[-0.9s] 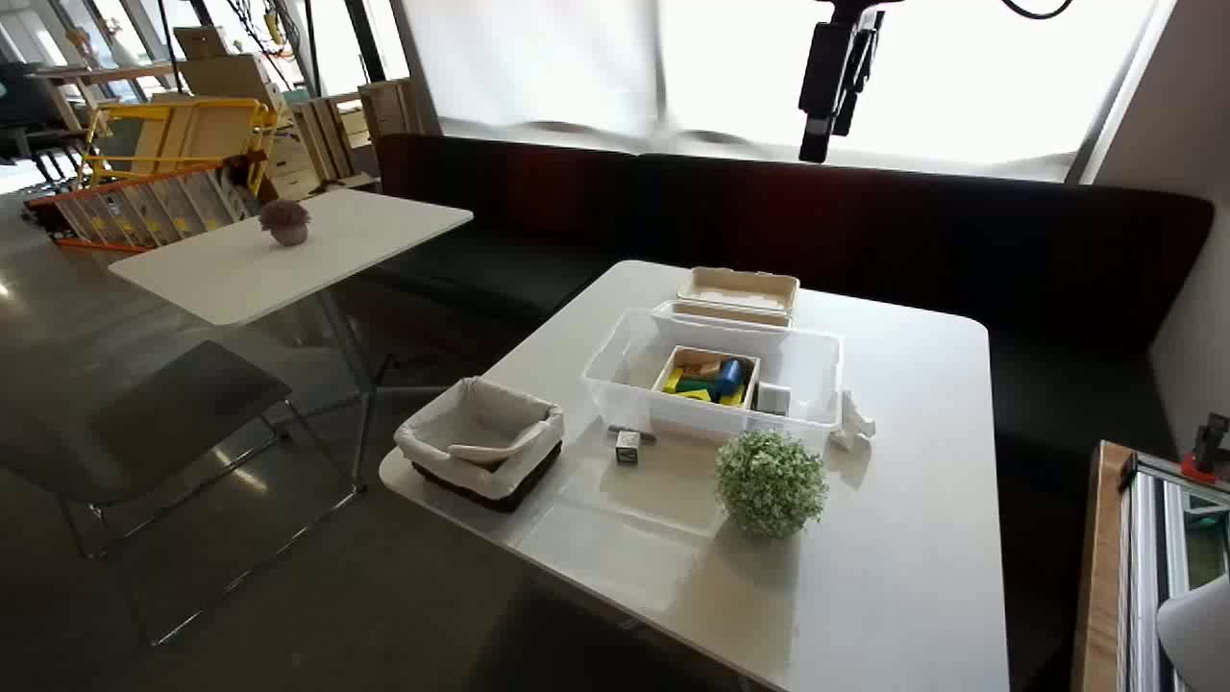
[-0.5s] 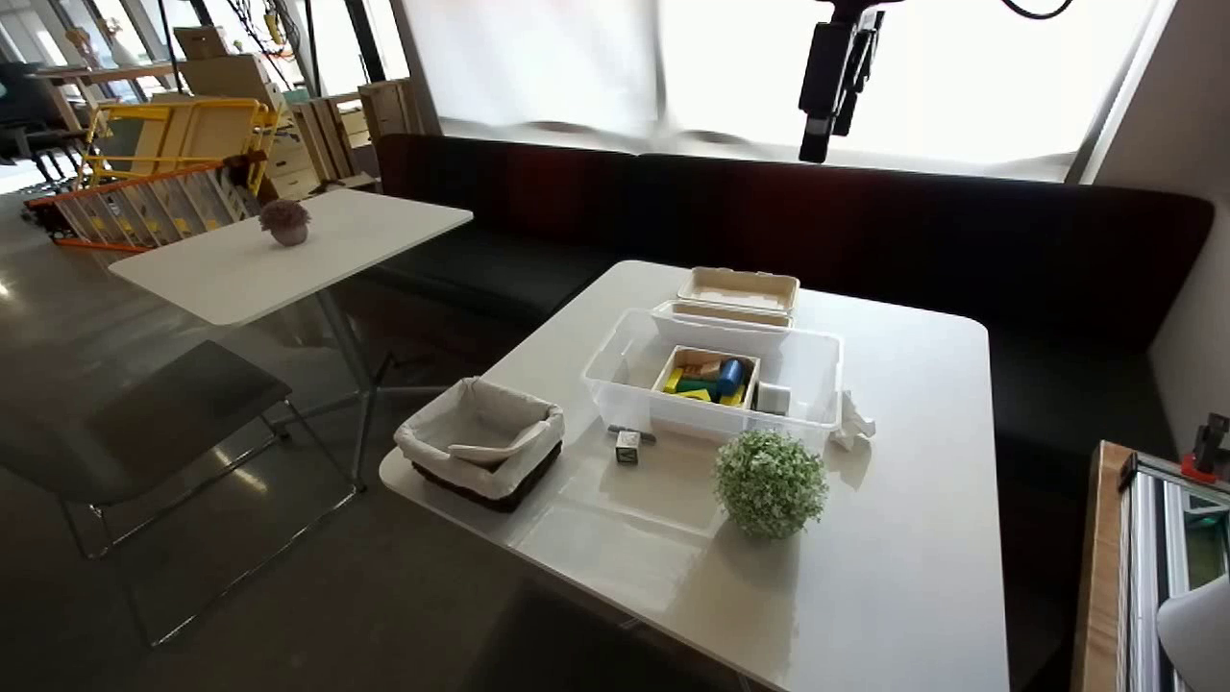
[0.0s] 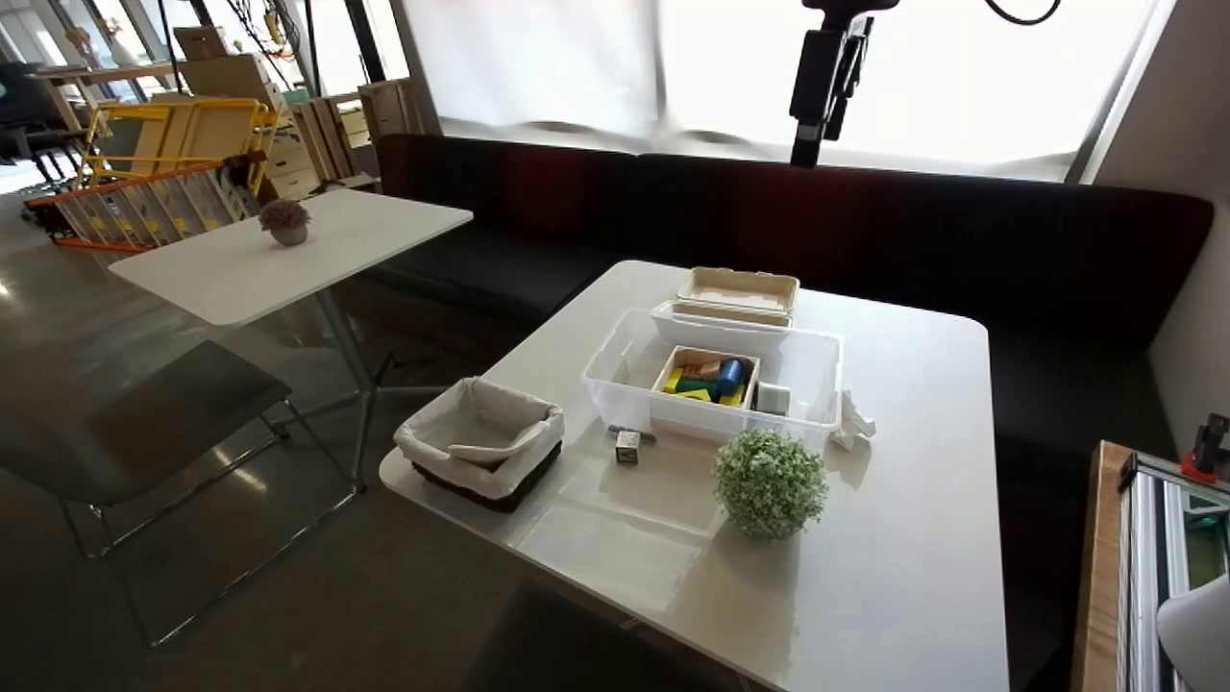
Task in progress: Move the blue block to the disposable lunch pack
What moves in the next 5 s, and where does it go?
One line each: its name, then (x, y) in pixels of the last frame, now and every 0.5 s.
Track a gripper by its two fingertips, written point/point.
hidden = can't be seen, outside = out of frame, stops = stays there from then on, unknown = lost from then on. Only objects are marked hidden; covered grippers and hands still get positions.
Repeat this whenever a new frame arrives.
gripper: (827, 140)/(805, 166) (759, 202)/(733, 232) (745, 268)/(714, 298) (746, 313)/(710, 345) (744, 314)/(706, 345) (746, 319)/(694, 340) (745, 328)/(685, 341) (765, 335)/(706, 342) (763, 335)/(703, 341) (761, 348)/(703, 355) (751, 366)/(706, 372)

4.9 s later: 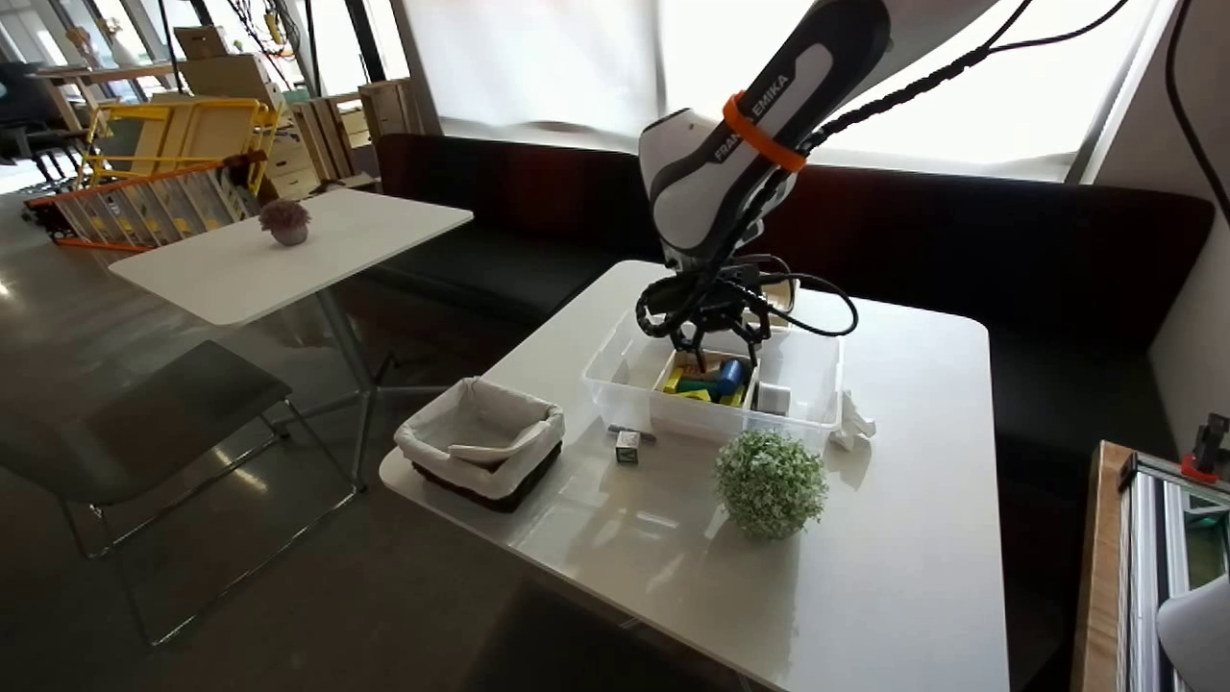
blue cylindrical block: (730, 377) (728, 377) (725, 377) (721, 371) (717, 340) (729, 293) (738, 270) (734, 266) (734, 279) (739, 303) (740, 319)
gripper: (753, 362)/(707, 368) (746, 371)/(707, 377) (742, 377)/(713, 382) (738, 379)/(718, 382) (726, 346)/(705, 348) (740, 292)/(719, 292) (754, 276)/(735, 273) (747, 271)/(728, 267) (745, 286)/(727, 283) (748, 317)/(732, 313) (750, 326)/(731, 321)

